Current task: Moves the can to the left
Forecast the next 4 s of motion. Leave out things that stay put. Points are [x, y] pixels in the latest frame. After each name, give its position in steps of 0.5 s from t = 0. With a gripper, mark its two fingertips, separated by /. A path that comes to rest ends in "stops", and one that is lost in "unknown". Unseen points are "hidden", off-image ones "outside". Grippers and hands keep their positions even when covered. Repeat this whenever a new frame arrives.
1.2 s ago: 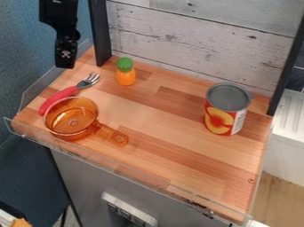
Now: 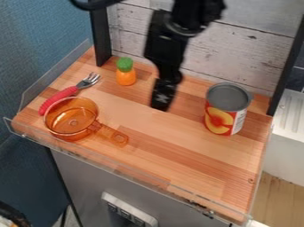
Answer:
peach can: [227, 109] [226, 109] [226, 109] [226, 109] [205, 106] [179, 102] [154, 99] [127, 92] [111, 87]
black robot gripper: [159, 109]/[161, 106] [189, 115]/[191, 111] [218, 121]/[220, 117] [248, 127]/[249, 123] [230, 122]/[231, 118] [200, 115]/[202, 111] [170, 108]/[172, 104] [141, 100]/[144, 96] [124, 95]/[127, 91]

